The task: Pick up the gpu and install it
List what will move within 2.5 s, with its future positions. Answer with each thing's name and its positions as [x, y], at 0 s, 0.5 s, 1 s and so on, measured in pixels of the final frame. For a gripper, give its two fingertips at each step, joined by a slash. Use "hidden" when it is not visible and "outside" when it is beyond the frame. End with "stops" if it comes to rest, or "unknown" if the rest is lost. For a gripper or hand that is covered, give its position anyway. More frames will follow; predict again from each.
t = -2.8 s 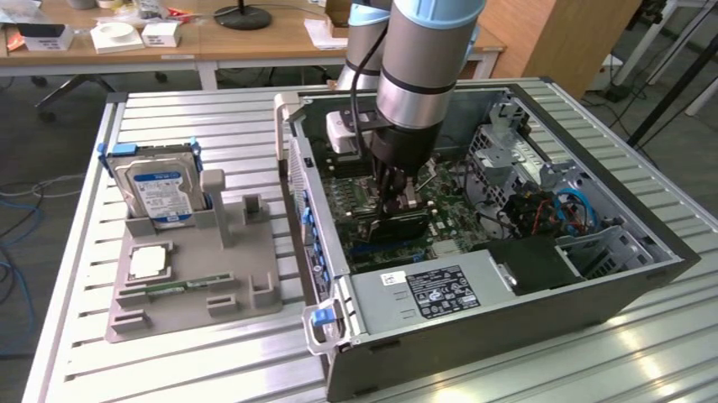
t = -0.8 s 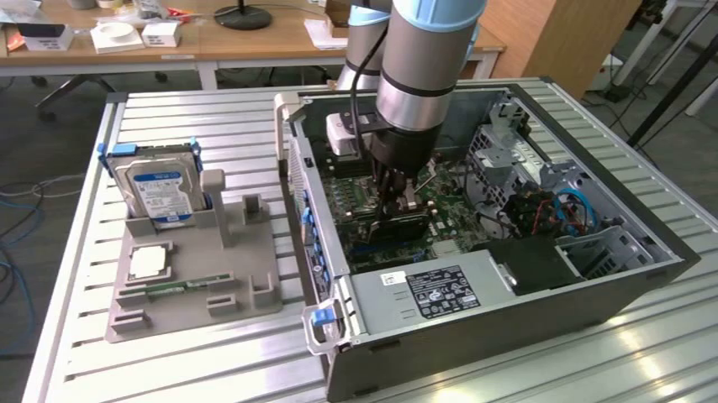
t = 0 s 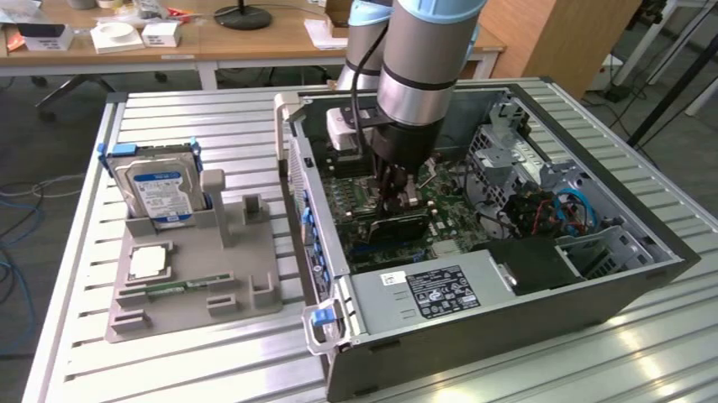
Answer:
gripper: [384, 214]/[384, 214] [385, 211]/[385, 211] [386, 206]/[386, 207] [388, 201]/[388, 201] [389, 195]/[389, 195] [390, 189]/[390, 190]

